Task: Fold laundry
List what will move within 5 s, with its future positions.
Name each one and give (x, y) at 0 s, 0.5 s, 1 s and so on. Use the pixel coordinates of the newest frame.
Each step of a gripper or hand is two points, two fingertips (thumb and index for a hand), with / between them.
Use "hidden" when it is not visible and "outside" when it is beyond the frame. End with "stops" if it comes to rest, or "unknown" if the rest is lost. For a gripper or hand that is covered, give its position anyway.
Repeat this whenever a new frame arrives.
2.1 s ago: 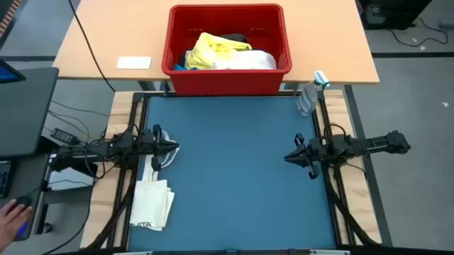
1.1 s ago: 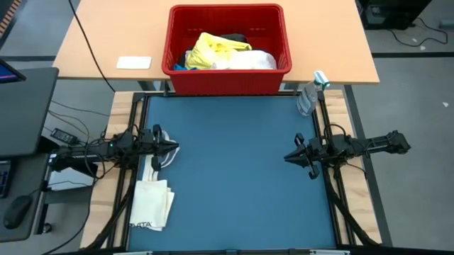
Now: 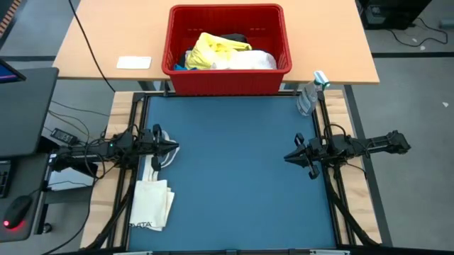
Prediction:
yellow garment: (216, 52) (216, 52) (216, 52) (216, 52) (216, 52) (216, 52) (215, 50) (212, 44) (213, 65) (223, 124) (226, 187)
human hand: outside outside outside (175, 244)/(167, 237) (187, 213)/(178, 203) (193, 200)/(183, 192) (191, 199)/(182, 191) (187, 200)/(177, 192) outside outside outside
robot's left gripper: (179, 145)/(179, 146) (178, 141)/(178, 142) (180, 110)/(181, 110) (192, 58)/(197, 60) (200, 44)/(206, 46) (202, 53)/(208, 55) (204, 57)/(206, 58) (205, 19)/(205, 19) (207, 38)/(207, 38) (227, 100)/(227, 101) (239, 171)/(239, 172)
robot's right gripper: (285, 160)/(284, 158) (285, 157)/(284, 155) (288, 126)/(287, 125) (283, 91)/(284, 91) (266, 82)/(266, 82) (255, 85)/(255, 85) (255, 82)/(256, 82) (256, 81)/(257, 81) (257, 80)/(258, 80) (257, 93)/(257, 93) (264, 121)/(264, 120)

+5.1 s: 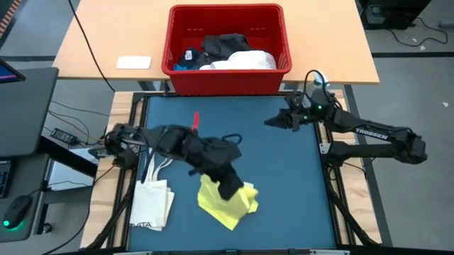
yellow garment: (226, 200) (233, 183) (238, 152) (238, 152) (238, 152) (238, 152) (238, 157) (238, 165) (243, 191) (246, 209) (239, 199)
robot's left gripper: (244, 182)/(244, 182) (241, 130)/(241, 130) (226, 112)/(231, 117) (220, 144)/(223, 152) (212, 180)/(211, 190) (218, 177)/(219, 189) (220, 180)/(220, 184) (219, 189)/(219, 190) (221, 227)/(221, 227) (220, 205)/(220, 205) (191, 128)/(191, 128)
robot's right gripper: (265, 123)/(264, 123) (263, 128)/(263, 128) (269, 135)/(271, 134) (265, 163)/(267, 159) (258, 186)/(257, 179) (250, 191)/(248, 183) (253, 186)/(254, 178) (251, 192)/(251, 192) (269, 224)/(269, 224) (262, 198)/(262, 198) (244, 121)/(249, 115)

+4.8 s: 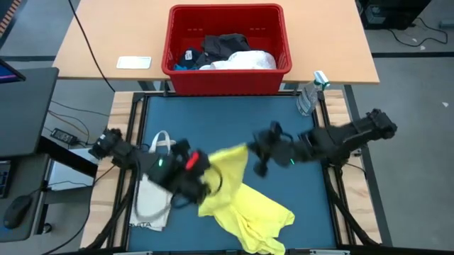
yellow garment: (243, 203) (232, 193) (230, 191) (231, 185) (234, 177) (236, 169) (238, 163) (238, 163) (238, 163) (248, 176) (257, 187)
robot's left gripper: (203, 158)/(203, 158) (184, 111)/(186, 112) (177, 107)/(184, 110) (212, 157)/(216, 161) (215, 162)/(218, 165) (222, 127)/(223, 128) (217, 149)/(218, 151) (225, 161)/(226, 163) (229, 192)/(232, 195) (220, 207)/(224, 212) (218, 175)/(222, 180)
robot's right gripper: (245, 145)/(246, 143) (245, 108)/(252, 102) (243, 169)/(244, 165) (254, 188)/(254, 186) (266, 199)/(266, 198) (266, 198)/(266, 198) (280, 193)/(280, 193) (279, 197)/(279, 197) (257, 205)/(257, 205) (292, 235)/(292, 235) (275, 204)/(275, 204)

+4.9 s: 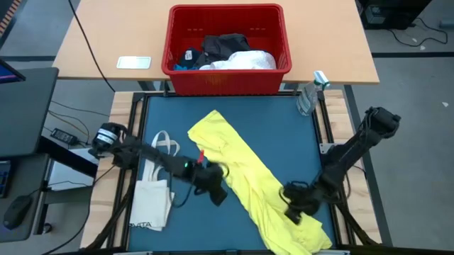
yellow garment: (258, 188) (253, 181) (248, 174) (244, 169) (242, 168) (239, 166) (228, 166) (230, 170) (232, 174) (232, 174) (240, 176)
robot's left gripper: (218, 185)/(223, 190) (211, 139)/(215, 144) (198, 154)/(202, 158) (189, 199)/(193, 205) (213, 168)/(217, 174) (216, 160)/(218, 164) (212, 196)/(213, 200) (236, 191)/(238, 194) (224, 180)/(226, 183) (208, 174)/(209, 178) (202, 174)/(203, 178)
robot's right gripper: (283, 212)/(283, 212) (268, 192)/(268, 192) (266, 170)/(266, 169) (258, 139)/(258, 139) (273, 173)/(273, 172) (287, 178)/(287, 178) (275, 142)/(275, 142) (264, 124)/(266, 123) (257, 162)/(259, 160) (230, 182)/(231, 181) (242, 194)/(242, 194)

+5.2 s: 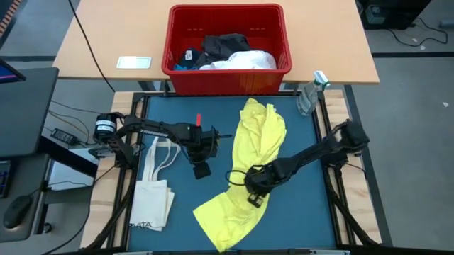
yellow garment: (245, 177) (245, 177) (245, 177) (250, 178) (258, 180) (263, 182) stops
robot's left gripper: (202, 171)/(204, 175) (210, 174)/(212, 177) (218, 190)/(217, 195) (209, 210)/(206, 216) (225, 210)/(226, 215) (234, 229)/(234, 235) (254, 243)/outside (257, 236)/(251, 250) (253, 233)/(250, 244) (253, 247)/outside (254, 252)/outside
robot's right gripper: (258, 193)/(258, 192) (281, 192)/(281, 192) (270, 207)/(270, 205) (252, 230)/(252, 224) (253, 233)/(254, 230) (288, 238)/(288, 235) outside/(284, 251) outside/(278, 253) outside (283, 254)/(283, 254) (278, 242)/(278, 242)

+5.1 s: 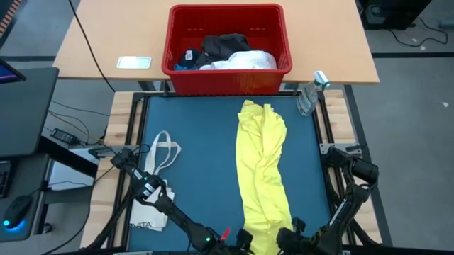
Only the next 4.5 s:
yellow garment: (263, 183) (263, 180) (262, 178) (262, 175) (263, 174) (267, 181) (268, 184) (265, 181) (267, 170) (269, 166)
robot's left gripper: (255, 252)/outside (254, 245)/outside (253, 243)/outside (248, 223)/(250, 238) (246, 225)/(249, 240) outside outside (240, 254)/outside (237, 193)/(237, 194) (241, 165)/(241, 166)
robot's right gripper: (277, 242)/(278, 241) (277, 240)/(277, 240) (274, 219)/(275, 219) (276, 216)/(276, 216) (282, 224)/(283, 223) outside outside (287, 233)/(288, 232) (282, 172)/(282, 172) (278, 157)/(284, 154)

